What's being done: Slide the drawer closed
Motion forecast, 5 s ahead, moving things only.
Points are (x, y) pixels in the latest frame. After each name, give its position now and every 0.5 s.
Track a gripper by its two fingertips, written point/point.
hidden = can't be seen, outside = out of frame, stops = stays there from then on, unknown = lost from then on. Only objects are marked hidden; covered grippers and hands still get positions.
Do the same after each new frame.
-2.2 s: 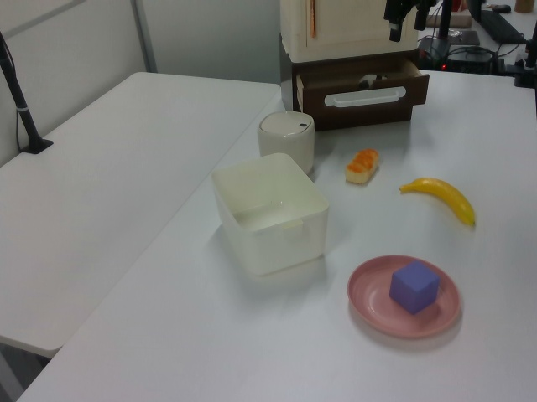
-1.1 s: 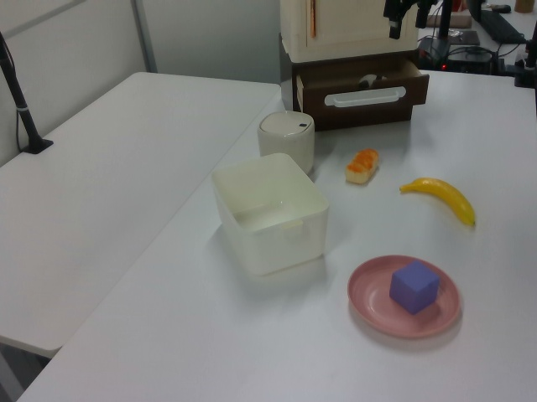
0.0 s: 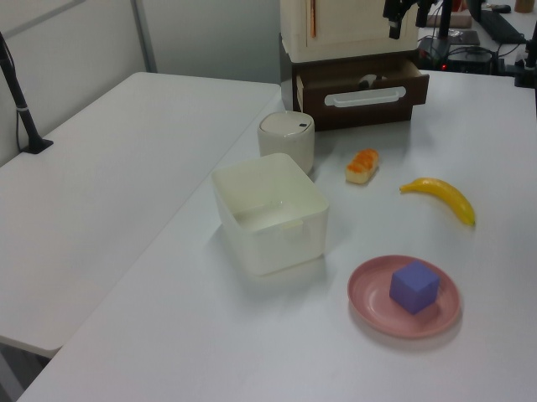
gripper: (419, 26)/(395, 37) (419, 27)/(394, 38) (413, 37)/(396, 46) (415, 51)/(415, 51) (412, 74)/(412, 74) (399, 89)/(398, 89) (391, 102)/(391, 102) (392, 99)/(392, 99) (393, 99)/(393, 99) (393, 96)/(393, 96) (400, 91)/(400, 91)

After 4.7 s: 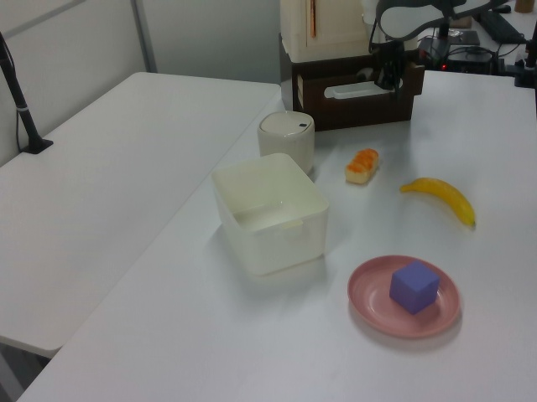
brown drawer with white handle: (360, 82) (359, 81) (358, 80) (356, 78) (355, 76) stops
gripper: (395, 96)/(395, 96) (400, 86)/(400, 87) (399, 85)/(398, 85) (395, 80)/(395, 80) (392, 78)/(391, 78) (390, 75)/(389, 75) (390, 75)/(389, 75) (385, 77)/(385, 77) (370, 83)/(370, 83) (367, 88)/(367, 88) (367, 78)/(367, 78)

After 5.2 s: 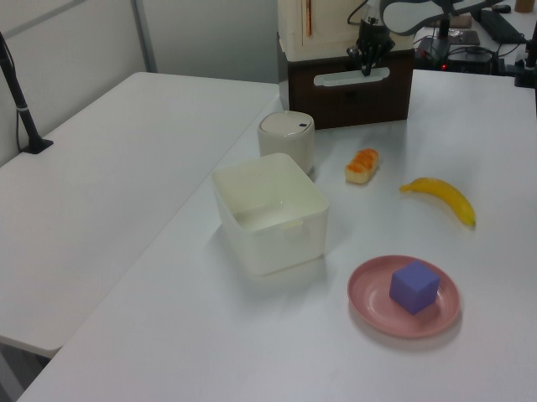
gripper: (366, 72)/(366, 72) (370, 68)/(370, 68) (374, 67)/(374, 67) (372, 67)/(372, 67) (371, 74)/(371, 74) (371, 73)/(371, 73) (353, 56)/(353, 56) (353, 54)/(353, 54) (359, 55)/(359, 55) (385, 56)/(385, 56) (427, 42)/(426, 43)

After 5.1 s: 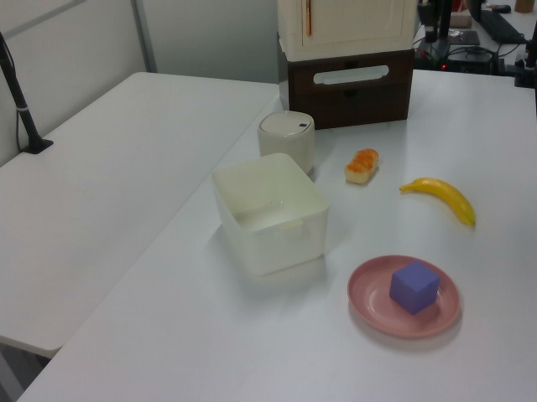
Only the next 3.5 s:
gripper: (432, 40)/(431, 41) (442, 24)/(433, 37) (429, 17)/(406, 29) (423, 15)/(397, 25) (417, 26)/(396, 38) stops

